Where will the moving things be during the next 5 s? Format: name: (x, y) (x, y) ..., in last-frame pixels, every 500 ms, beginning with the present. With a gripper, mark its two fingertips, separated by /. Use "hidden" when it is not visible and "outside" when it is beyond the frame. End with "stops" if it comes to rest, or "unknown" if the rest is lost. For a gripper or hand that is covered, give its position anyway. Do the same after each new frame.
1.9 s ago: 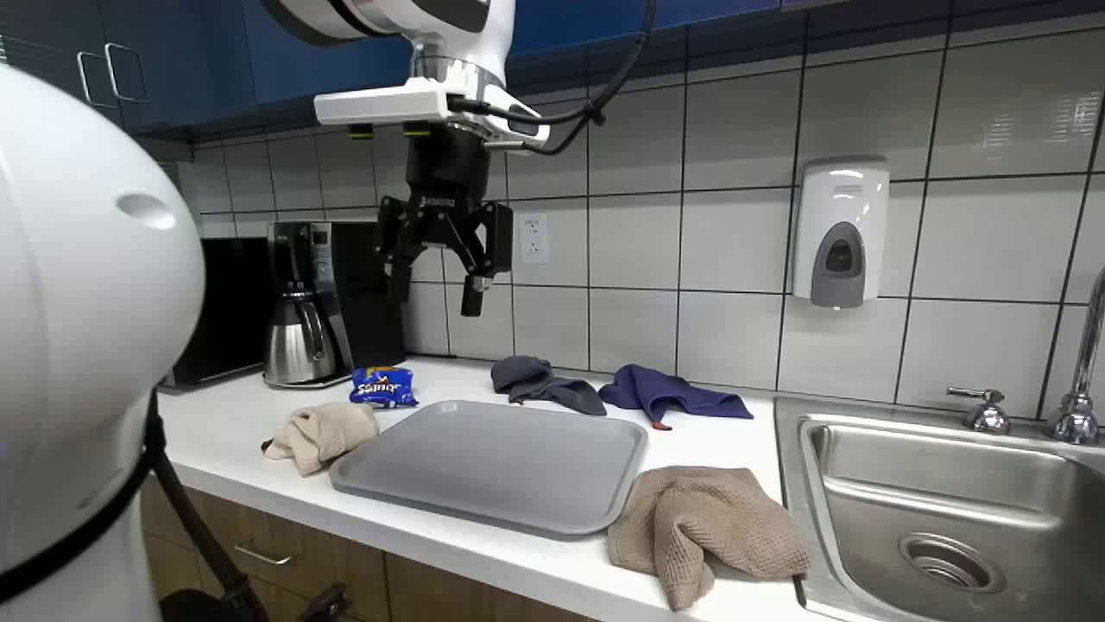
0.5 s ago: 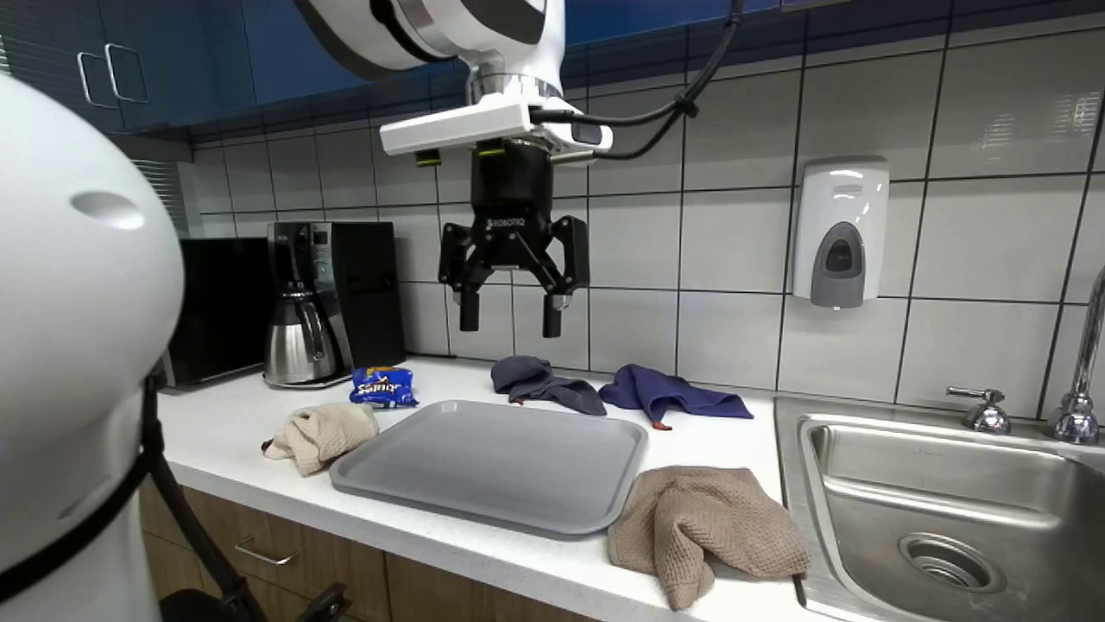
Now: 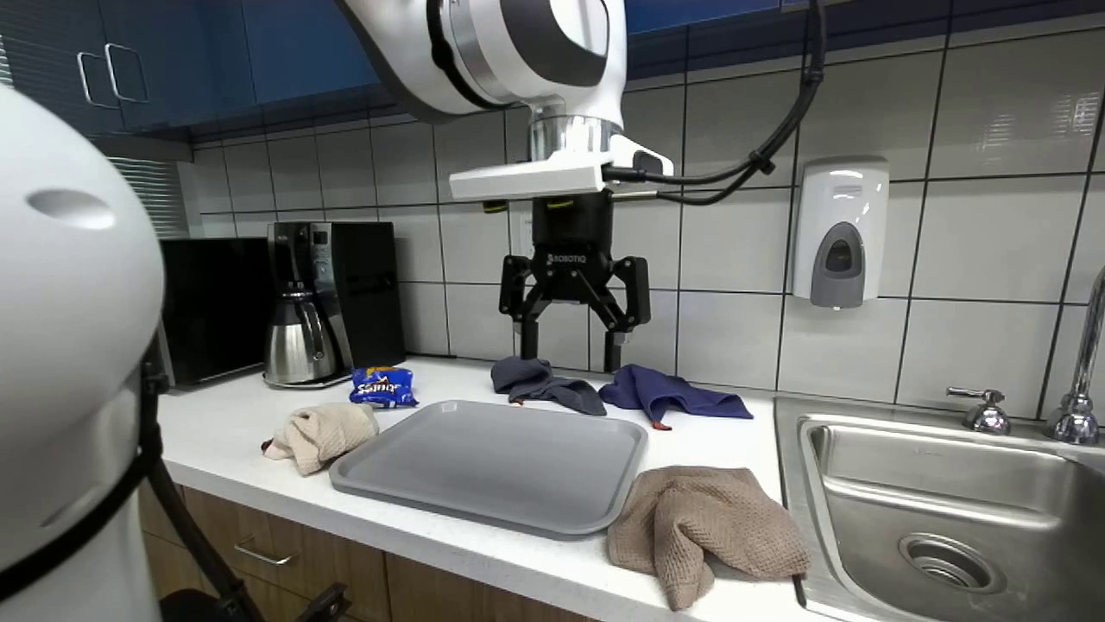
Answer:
gripper: (613, 371)/(534, 361) (667, 386)/(588, 375) (676, 387)/(596, 375) (675, 391)/(595, 379) (690, 421)/(613, 404) (711, 460)/(640, 436) (726, 495)/(663, 465) (737, 521)/(680, 485) (739, 542)/(685, 503) (736, 553)/(683, 514) (723, 549)/(694, 528)

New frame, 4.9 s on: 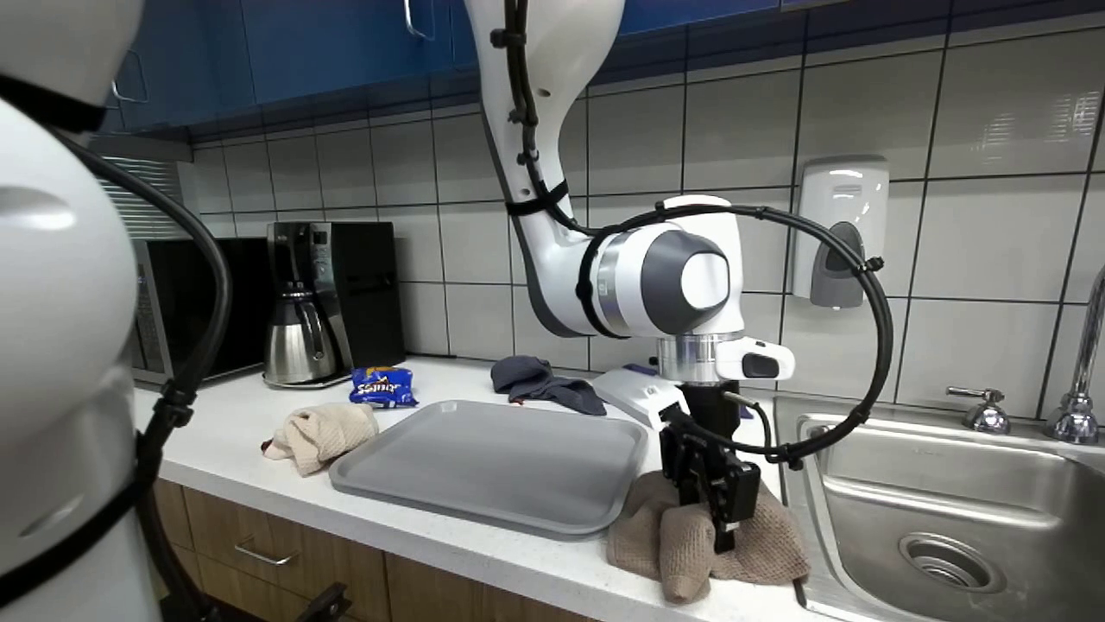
brown towel: (706, 532) (712, 536) (720, 536) (712, 497) (699, 457) (671, 416) (639, 409) (606, 402) (586, 412) (576, 430) (573, 434)
gripper: (725, 551)/(692, 526) (717, 544)/(710, 539) (729, 530)/(722, 525) (731, 479)/(724, 475) (715, 431)/(708, 428) (685, 387)/(678, 385) (648, 365)/(640, 363) (618, 359)/(610, 358) (599, 376)/(591, 375) (587, 397)/(580, 397) (585, 401)/(577, 400)

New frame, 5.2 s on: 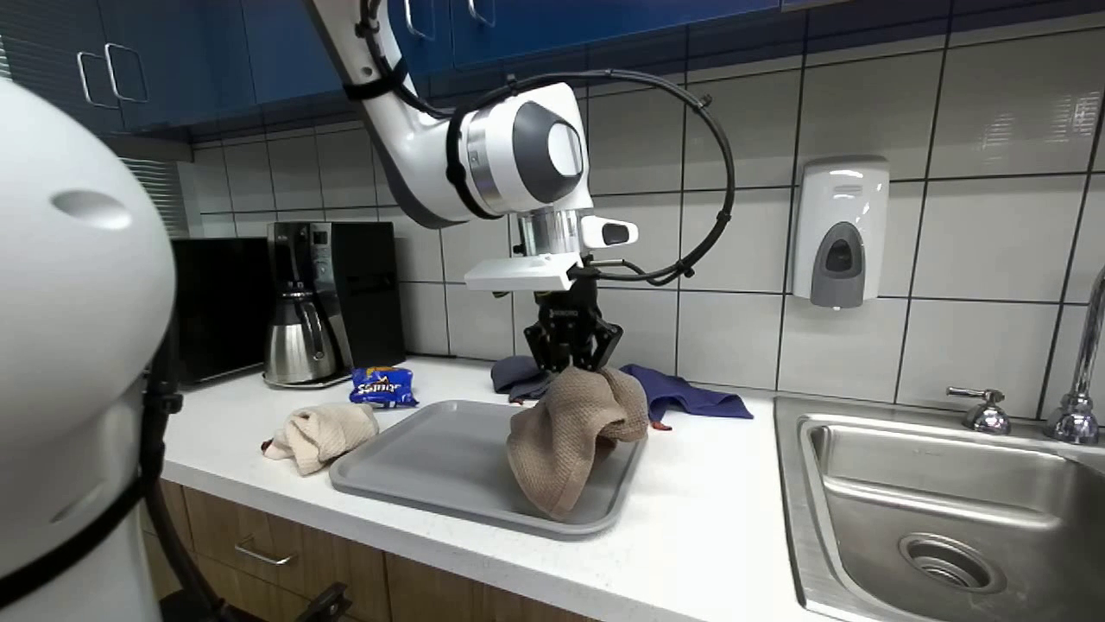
brown towel: (573, 434) (576, 440) (578, 446) (575, 456) (575, 466) stops
gripper: (584, 401)/(577, 400) (585, 412)/(578, 411) (587, 422)/(580, 421) (584, 437)/(577, 436) (601, 435)/(564, 430) (616, 409)/(561, 403) (622, 401)/(566, 396) stops

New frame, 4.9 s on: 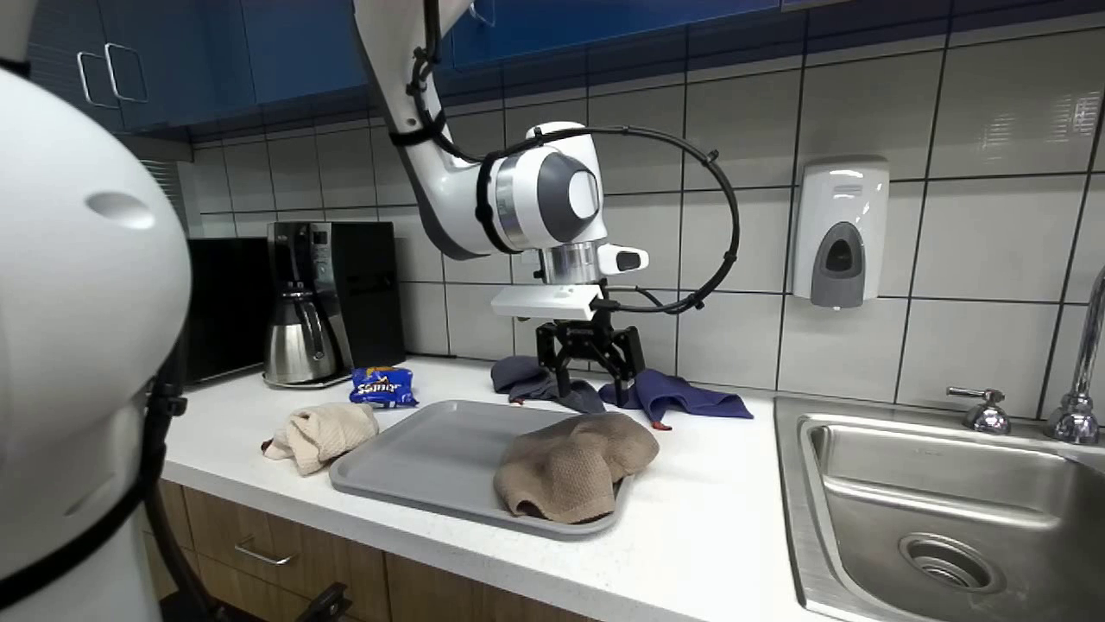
gripper: (622, 404)/(567, 397) (627, 397)/(575, 387) (650, 394)/(599, 384) (671, 395)/(622, 386) (681, 397)/(633, 389) (687, 390)/(641, 383) (677, 383)/(633, 377) (669, 376)/(626, 370) (659, 377)/(617, 372) (655, 382)/(614, 378) (660, 389)/(619, 385)

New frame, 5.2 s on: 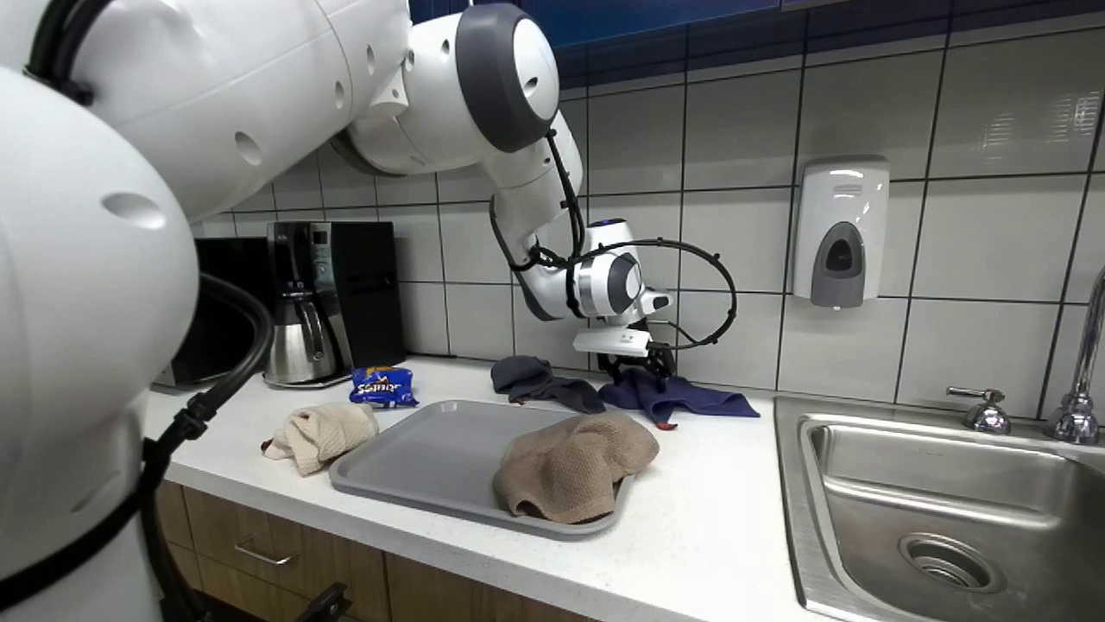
navy blue cloth: (672, 396) (671, 396) (666, 396) (666, 395) (666, 390) (665, 384) (659, 378) (637, 369) (615, 360) (580, 353) (546, 349)
gripper: (661, 391)/(620, 388) (658, 393)/(625, 391) (647, 393)/(638, 392) (648, 387)/(645, 386) (655, 377)/(651, 377) (653, 366)/(649, 366) (646, 360)/(642, 360) (632, 353)/(628, 353) (613, 339)/(609, 339) (565, 329)/(561, 330) (539, 326)/(534, 326)

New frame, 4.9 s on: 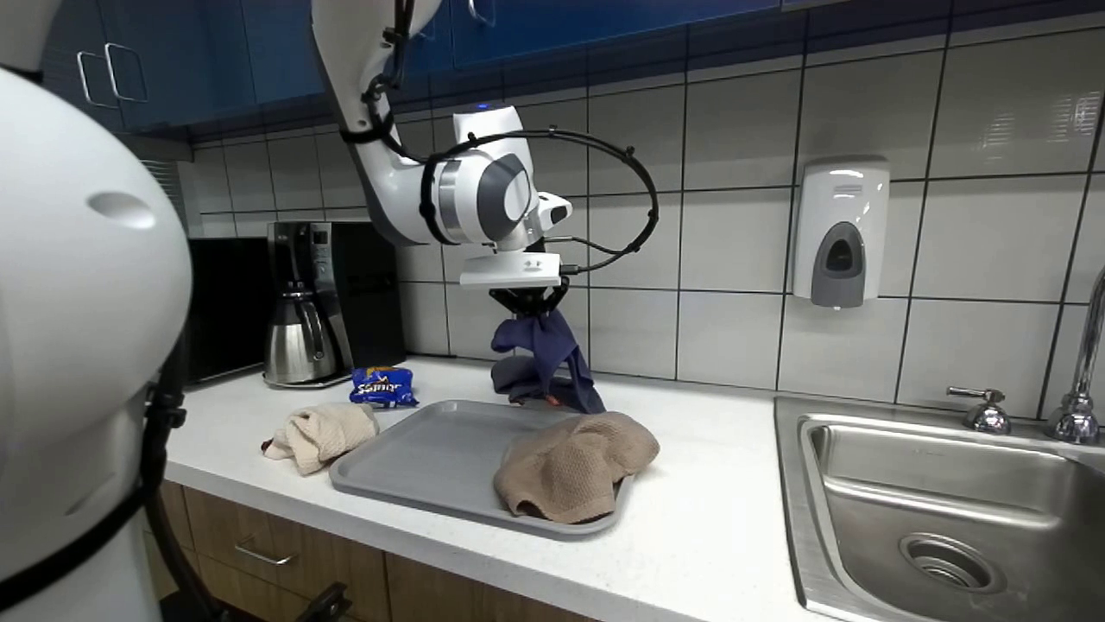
navy blue cloth: (547, 349) (541, 349) (536, 347) (532, 349) (526, 365) (527, 382) (536, 404) (535, 414) (533, 421) stops
gripper: (541, 327)/(537, 327) (538, 326)/(533, 327) (533, 324)/(529, 324) (534, 323)/(529, 324) (529, 343)/(524, 343) (528, 362)/(523, 363) (534, 388)/(529, 388) (531, 397)/(526, 398) (530, 411)/(525, 411) (531, 420)/(524, 421) (549, 409)/(511, 414)

